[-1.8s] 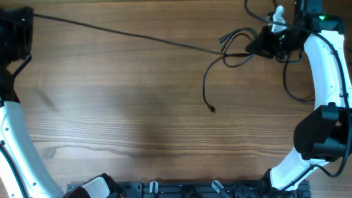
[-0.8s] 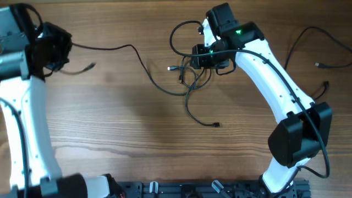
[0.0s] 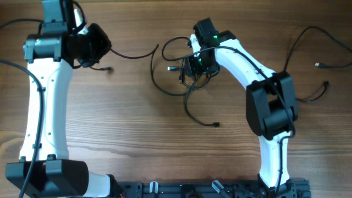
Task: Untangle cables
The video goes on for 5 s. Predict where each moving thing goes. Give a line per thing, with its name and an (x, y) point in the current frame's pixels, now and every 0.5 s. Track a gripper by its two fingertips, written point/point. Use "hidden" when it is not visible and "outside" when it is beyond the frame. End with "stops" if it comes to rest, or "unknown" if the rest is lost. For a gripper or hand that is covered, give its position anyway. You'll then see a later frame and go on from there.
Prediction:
long black cable: (159, 78) (171, 77) (153, 63) (158, 75) (163, 86) (164, 95) (164, 95) (164, 95) (163, 97) stops
looped black cable: (191, 74) (193, 74) (174, 72) (174, 72) (174, 72) (174, 72) (174, 72) (174, 72) (180, 72) (197, 60) (243, 36)
robot's left gripper: (111, 46)/(111, 46) (123, 57)/(134, 48) (128, 56)/(146, 45) (142, 54)/(157, 52) (133, 51)/(148, 45) (133, 51)/(148, 45) (133, 52)/(148, 45) (133, 53)/(148, 47) stops
robot's right gripper: (187, 74)/(198, 72) (194, 73)/(194, 73) (200, 39)/(200, 39) (213, 47)/(213, 47) (210, 91)/(235, 95) (199, 55)/(214, 63) (195, 69)/(204, 74) (201, 70)/(207, 71) (202, 78)/(203, 78) (209, 39)/(210, 39) (265, 19)/(265, 19)

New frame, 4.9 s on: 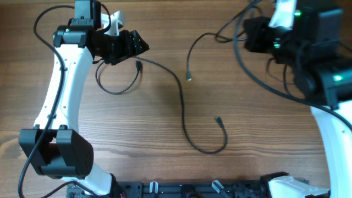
long black cable: (163, 99) (163, 99) (163, 99) (163, 99) (163, 99) (163, 99) (163, 99) (163, 99) (163, 99) (164, 100) (177, 81)
looped black cable: (223, 36) (322, 36) (335, 80) (337, 93) (338, 103) stops
robot's left gripper: (132, 54)/(148, 47) (132, 54)/(148, 48) (132, 54)/(148, 48) (132, 55)/(148, 48) (120, 49)/(137, 41) (71, 59)/(88, 44) (69, 63)/(86, 48) stops
robot's right gripper: (247, 23)/(248, 23) outside outside outside (298, 29)/(319, 42) (204, 44)/(224, 41) (170, 69)/(180, 64) (171, 75)/(177, 71) (174, 77)/(176, 75) (176, 77)/(176, 77) (208, 15)/(208, 15)

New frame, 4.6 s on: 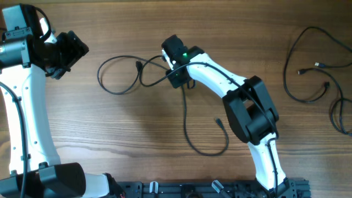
long black cable: (164, 100) (181, 76) (194, 57) (194, 57) (194, 57) (193, 57) (192, 57) (229, 34) (288, 18) (313, 36) (304, 37)
robot's left gripper: (71, 63)/(87, 48) (71, 63)/(87, 48) (70, 62)/(87, 46) (88, 59)/(106, 45) (102, 58)/(120, 46) (102, 57)/(120, 45) (102, 57)/(121, 45) (101, 58)/(122, 45) stops
robot's right gripper: (179, 79)/(179, 79) outside outside (244, 21)/(252, 24) (231, 37)/(239, 40) (225, 41)/(234, 46) (219, 42)/(221, 42) (241, 11)/(241, 11) outside outside (295, 27)/(315, 45)

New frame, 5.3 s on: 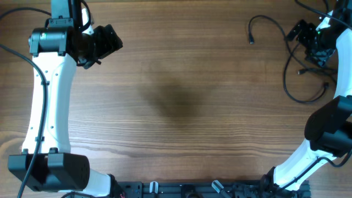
robot's left gripper: (100, 55)/(121, 42) (99, 56)/(123, 41) (99, 56)/(123, 41) (99, 56)/(123, 41) (99, 56)/(123, 41) (99, 56)/(123, 41) (99, 56)/(123, 41) (99, 56)/(123, 41) (99, 56)/(123, 41) (99, 57)/(123, 42) (94, 42)/(120, 28)
robot's right gripper: (285, 39)/(305, 57) (270, 29)/(297, 37) (253, 46)/(284, 46) (258, 29)/(292, 28) (282, 30)/(324, 26) (293, 80)/(315, 91) (263, 96)/(294, 95) (242, 107)/(272, 97) stops

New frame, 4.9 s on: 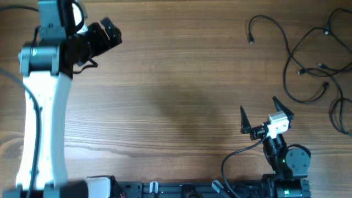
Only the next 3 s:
robot's left gripper: (94, 47)/(120, 32) (97, 66)/(125, 63) (99, 91)/(130, 97) (100, 99)/(130, 104) (103, 103)/(131, 108) stops

